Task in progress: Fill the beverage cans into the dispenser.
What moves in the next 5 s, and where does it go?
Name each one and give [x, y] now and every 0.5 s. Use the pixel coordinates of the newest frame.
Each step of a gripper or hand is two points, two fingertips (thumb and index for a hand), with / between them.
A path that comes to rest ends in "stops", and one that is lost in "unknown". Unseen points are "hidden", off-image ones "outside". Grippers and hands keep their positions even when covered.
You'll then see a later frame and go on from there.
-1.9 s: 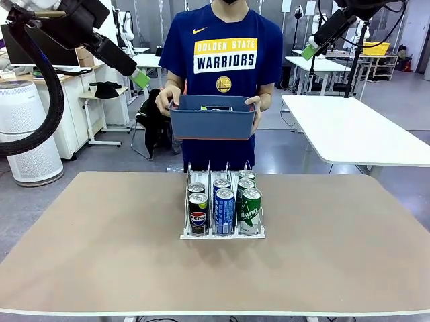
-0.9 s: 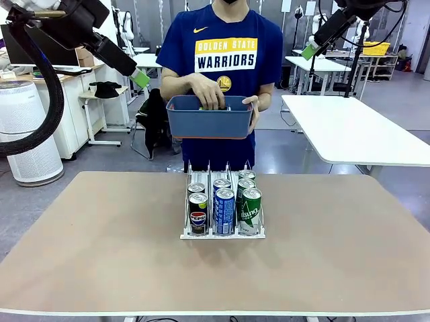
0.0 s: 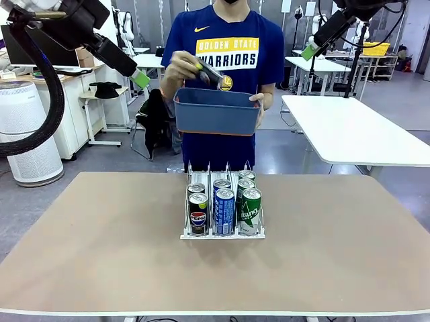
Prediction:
black Pepsi can: [206, 72] [157, 72] [143, 79] [145, 85] [145, 91] stops
hand on the left: [201, 66]/[198, 71] [168, 69]/[155, 86] [159, 79]/[134, 89] [161, 88]/[133, 95] [164, 93]/[135, 100] [166, 98]/[136, 103] stops
robot's left gripper: [145, 83]/[129, 72] [145, 83]/[129, 72] [145, 83]/[129, 72] [145, 83]/[129, 72] [145, 83]/[129, 72] [134, 85]/[119, 70] [124, 81]/[112, 65] [127, 84]/[115, 68] [131, 84]/[119, 67] [136, 86]/[126, 70] [139, 89]/[129, 74]

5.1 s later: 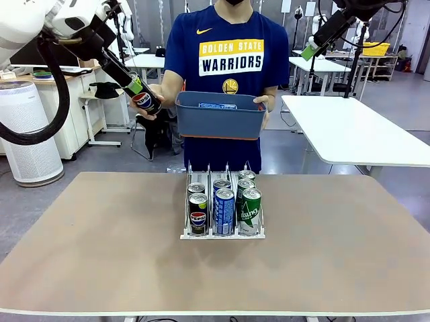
black Pepsi can: [142, 93] [142, 93] [142, 93] [143, 94] [144, 97] [143, 98] [143, 98] [143, 98] [143, 99] [145, 103] [148, 107]
hand on the left: [164, 99]/[132, 105] [163, 99]/[132, 105] [163, 99]/[132, 105] [163, 99]/[133, 105] [164, 102]/[134, 108] [163, 103]/[132, 108] [164, 103]/[133, 108] [156, 96]/[128, 108] [148, 90]/[122, 107] [162, 89]/[142, 109] [176, 89]/[162, 111]
robot's left gripper: [140, 92]/[130, 76] [141, 99]/[132, 84] [143, 99]/[134, 83] [142, 96]/[140, 92] [143, 98]/[137, 89] stops

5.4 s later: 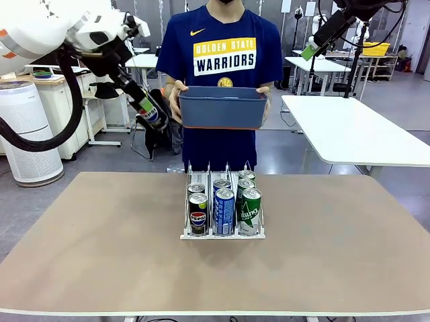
black Pepsi can: [150, 110] [153, 137] [157, 164] [167, 184] [181, 199] [192, 210] [191, 207] [193, 208] [191, 208] [194, 206] [197, 203]
black Pepsi can: [198, 214] [198, 214] [198, 214] [198, 214] [198, 214] [198, 214] [198, 214] [200, 213] [201, 210] [201, 206] [200, 201]
hand on the left: [187, 89]/[178, 113] [190, 90]/[181, 113] [193, 91]/[184, 113] [195, 92]/[185, 113] [196, 92]/[186, 113] [196, 92]/[187, 113] outside outside outside outside [198, 92]/[188, 113]
hand on the right: [257, 90]/[266, 111] [259, 91]/[267, 112] [262, 92]/[269, 112] [263, 92]/[270, 113] stops
robot's left gripper: [151, 110]/[143, 102] [161, 160]/[152, 151] [163, 172]/[153, 163] [169, 177]/[158, 167] [196, 204]/[183, 193] [200, 210]/[187, 198] [197, 207]/[182, 196] [200, 208]/[186, 198] [198, 206]/[183, 197] [204, 204]/[189, 196] [208, 202]/[193, 195]

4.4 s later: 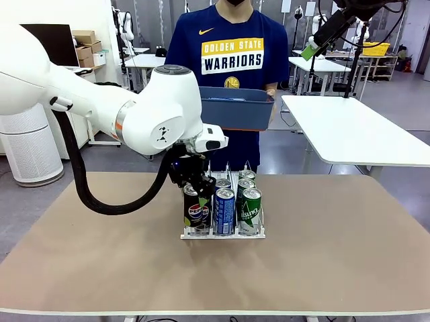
black Pepsi can: [193, 206] [196, 204] [196, 200] [198, 210] [198, 212] stops
blue beverage can: [227, 105] [227, 105] [226, 105] [226, 106] [226, 106] [225, 105] [225, 105] [226, 105] hidden hidden [215, 84]
black Pepsi can: [201, 207] [200, 202] [200, 198] [200, 201] stops
hand on the left: outside outside [197, 93]/[187, 113] [196, 93]/[187, 113] [194, 92]/[187, 113] outside outside outside outside [240, 101]/[234, 103] [215, 74]/[211, 78]
robot's left gripper: [202, 204]/[188, 196] [208, 202]/[193, 195] [204, 198]/[189, 191] [206, 207]/[192, 200] [210, 209]/[193, 201] [211, 197]/[188, 186] [211, 202]/[187, 190] [210, 194]/[187, 182] [169, 146]/[150, 135] [134, 100]/[119, 89] [129, 68]/[115, 57]

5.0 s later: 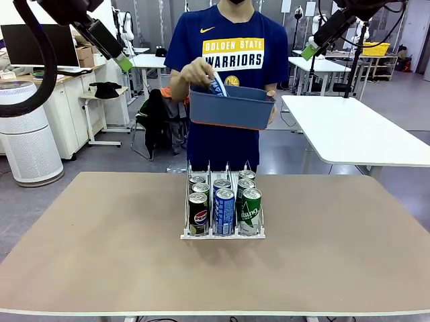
blue beverage can: [215, 84] [205, 56] [204, 52] [192, 44] [148, 67] [150, 75] [151, 77] [152, 79] [152, 79] [148, 78] [144, 77]
blue-gray plastic bin: [232, 107] [229, 106] [228, 107] [227, 109] [215, 111] [210, 112] [218, 113] [227, 113] stops
hand on the left: [215, 74]/[211, 78] [213, 64]/[196, 59] [212, 64]/[198, 60] [198, 56]/[193, 54] [166, 70]/[140, 76] [171, 81]/[137, 82] [172, 83]/[139, 85] [174, 85]/[141, 88] [175, 85]/[141, 88] [171, 83]/[139, 87] [168, 82]/[135, 87]
hand on the right: [267, 93]/[273, 114] [266, 92]/[271, 113] [265, 93]/[270, 114] [264, 95]/[269, 116] [253, 97]/[257, 118] [246, 99]/[251, 119] [255, 100]/[260, 120] [264, 100]/[270, 121] stops
robot's left gripper: [129, 68]/[115, 57] [130, 68]/[115, 57] [130, 68]/[115, 57] [130, 68]/[115, 57] [130, 68]/[115, 57] [130, 68]/[115, 57] [130, 69]/[116, 58] [131, 67]/[117, 54] [140, 72]/[127, 57] [146, 70]/[133, 57] [148, 72]/[135, 59]

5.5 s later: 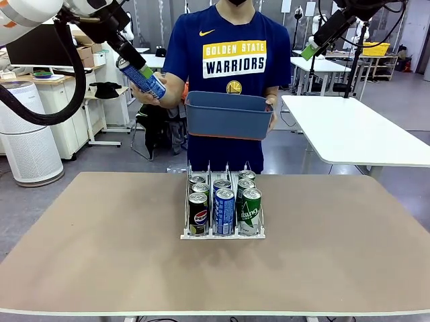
robot's left gripper: [150, 76]/[137, 63] [147, 74]/[132, 61] [148, 76]/[132, 63] [145, 79]/[130, 67] [145, 78]/[129, 65] [141, 76]/[125, 63] [138, 73]/[121, 60] [138, 73]/[125, 63] [137, 77]/[127, 69] stops

